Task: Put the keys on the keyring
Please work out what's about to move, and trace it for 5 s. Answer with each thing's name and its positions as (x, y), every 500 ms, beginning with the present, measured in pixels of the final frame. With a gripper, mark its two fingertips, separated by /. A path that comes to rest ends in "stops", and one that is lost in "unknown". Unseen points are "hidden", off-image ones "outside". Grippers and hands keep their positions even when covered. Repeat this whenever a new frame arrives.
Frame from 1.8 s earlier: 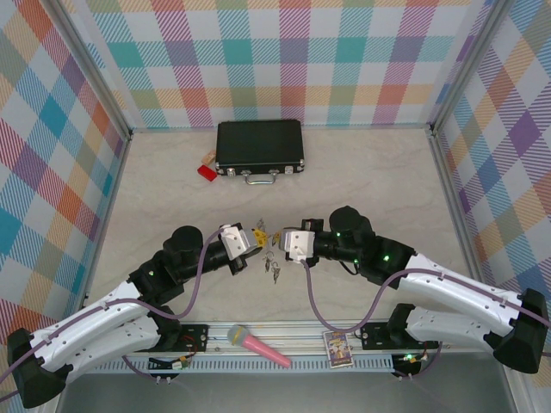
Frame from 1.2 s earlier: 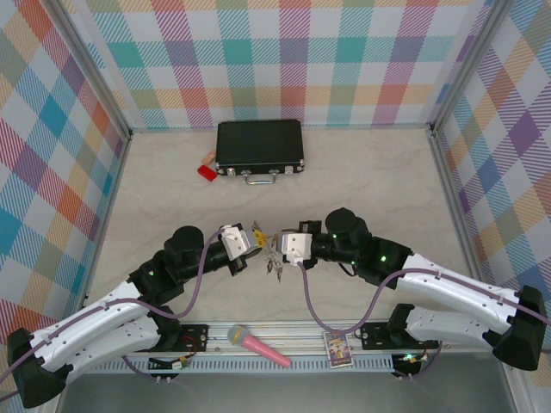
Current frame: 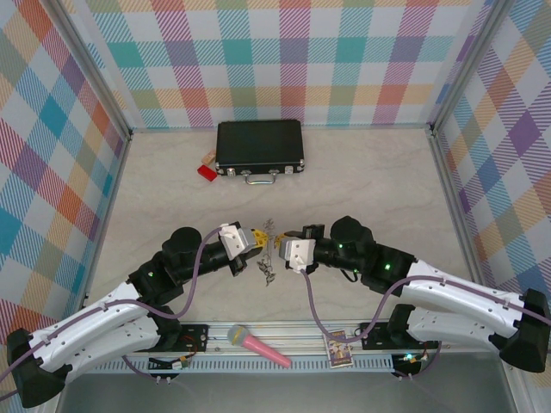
metal keyring with keys: (268, 250) (270, 245) (276, 236) (288, 231) (298, 226) (293, 225) (288, 225) (289, 225) (291, 226) (292, 231) (297, 232)
robot's left gripper: (267, 237)/(267, 237) (268, 233)/(268, 234) (274, 220)/(274, 220) (285, 217)/(285, 217) (287, 207)/(287, 207) (289, 208)/(289, 208) (288, 209)/(288, 209) (288, 208)/(288, 208) (289, 208)/(289, 208) (288, 205)/(289, 211) (279, 205)/(282, 211)
robot's right gripper: (277, 241)/(277, 241) (276, 240)/(276, 240) (288, 241)/(293, 229) (315, 211)/(326, 202) (313, 205)/(323, 200) (307, 201)/(312, 196) (299, 207)/(301, 203) (296, 211)/(297, 207) (295, 211)/(295, 209) (296, 213)/(296, 213) (300, 219)/(300, 219)

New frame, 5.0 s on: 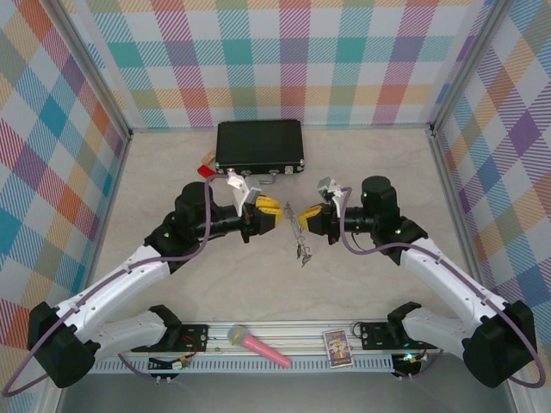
metal keyring with keys: (297, 232) (291, 250) (285, 252) (281, 253) (281, 253) (284, 256) (286, 256) (285, 255) (288, 242) (292, 228) (291, 223)
robot's left gripper: (278, 205)/(282, 212) (275, 229)/(277, 234) (275, 233)/(277, 238) (276, 227)/(279, 233) (277, 228)/(280, 234) (279, 231)/(281, 236) (279, 233)/(282, 238) (282, 236)/(282, 236) (281, 223)/(281, 223) (285, 201)/(285, 201) (286, 200)/(286, 200)
robot's right gripper: (300, 219)/(300, 219) (291, 231)/(291, 231) (287, 233)/(287, 233) (284, 236)/(285, 235) (284, 237)/(284, 237) (284, 237)/(284, 237) (284, 238)/(284, 238) (284, 237)/(285, 237) (294, 230)/(299, 220) (297, 221)/(303, 211) (300, 213)/(305, 206)

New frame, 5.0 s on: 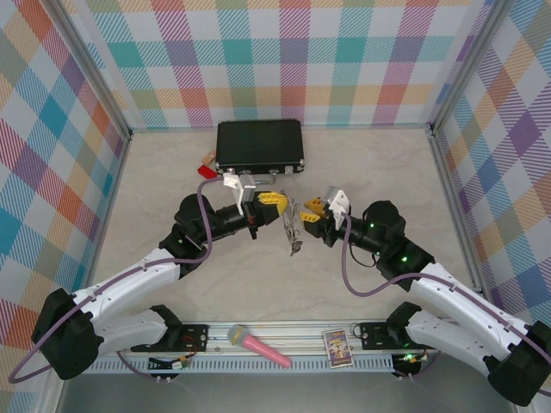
metal keyring with keys: (291, 223) (294, 226) (295, 228) (295, 229) (295, 230) (291, 236) (286, 244) (285, 248) (284, 250) stops
robot's left gripper: (286, 199)/(286, 200) (287, 202)/(287, 202) (288, 204)/(289, 204) (289, 204)/(289, 204) (288, 204)/(290, 208) (282, 213)/(285, 219) (278, 230)/(280, 235) (277, 230)/(279, 235) (276, 226)/(278, 231) (278, 230)/(280, 234) (278, 232)/(279, 236)
robot's right gripper: (300, 214)/(305, 206) (301, 204)/(306, 196) (295, 205)/(298, 198) (294, 205)/(294, 202) (293, 206)/(293, 206) (294, 214)/(294, 214) (287, 225)/(287, 225) (284, 228)/(284, 228) stops

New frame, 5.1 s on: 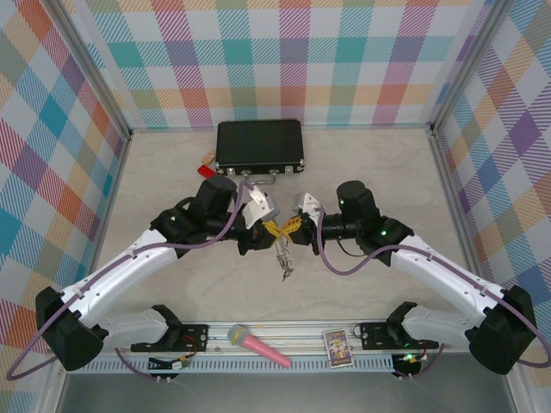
metal keyring with keys: (283, 253) (283, 254) (288, 250) (288, 230) (288, 219) (288, 219) (288, 219) (286, 221) (286, 221) (290, 217) (290, 215)
robot's left gripper: (278, 232)/(279, 236) (279, 234)/(279, 234) (280, 231)/(280, 231) (285, 209)/(285, 210) (290, 199)/(290, 199) stops
robot's right gripper: (282, 232)/(282, 232) (282, 233)/(282, 233) (291, 227)/(294, 217) (297, 219)/(303, 209) (281, 228)/(285, 218) (290, 220)/(296, 209) (291, 215)/(296, 207) (292, 208)/(292, 207) (289, 213)/(290, 211) (300, 213)/(306, 204) (305, 195)/(310, 188)

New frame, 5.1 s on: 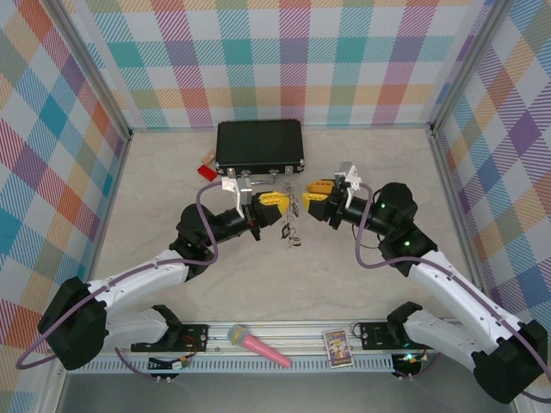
metal keyring with keys: (290, 215) (290, 218) (289, 218) (289, 219) (286, 229) (278, 239) (280, 243) (281, 246) (281, 247) (281, 242) (283, 227)
robot's left gripper: (288, 198)/(288, 198) (288, 198)/(288, 198) (287, 198)/(287, 198) (284, 196)/(286, 201) (281, 199)/(283, 205) (276, 223)/(278, 228) (275, 224)/(277, 229) (276, 226)/(277, 231) (278, 232)/(278, 232) (278, 227)/(278, 228) (280, 208)/(280, 208)
robot's right gripper: (302, 196)/(306, 188) (293, 199)/(294, 194) (290, 197)/(290, 197) (290, 200)/(290, 200) (293, 212)/(293, 211) (286, 224)/(286, 223) (283, 229)/(283, 229) (281, 232)/(281, 231) (282, 232)/(282, 232) (289, 227)/(293, 218) (296, 223)/(301, 213)

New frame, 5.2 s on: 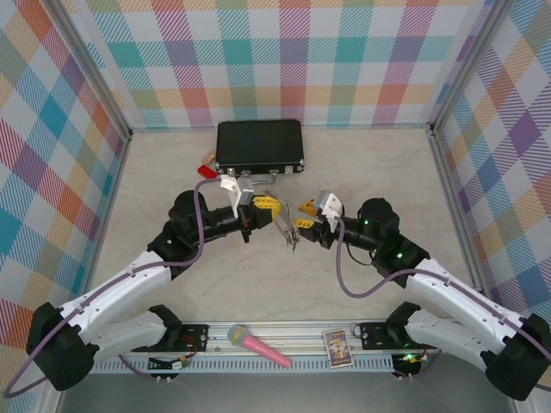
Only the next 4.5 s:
robot's left gripper: (280, 204)/(280, 204) (280, 203)/(280, 203) (281, 200)/(281, 201) (282, 198)/(282, 198) (282, 199)/(282, 199) (281, 200)/(281, 200) (281, 200)/(281, 200) (281, 200)/(281, 200) (279, 202)/(281, 206) (273, 211)/(276, 217)
robot's right gripper: (294, 220)/(299, 210) (287, 219)/(292, 208) (288, 212)/(288, 212) (284, 217)/(285, 217) (289, 220)/(295, 210) (298, 211)/(303, 203) (289, 203)/(292, 197) (285, 205)/(286, 202) (288, 206)/(288, 206) (288, 215)/(288, 215)

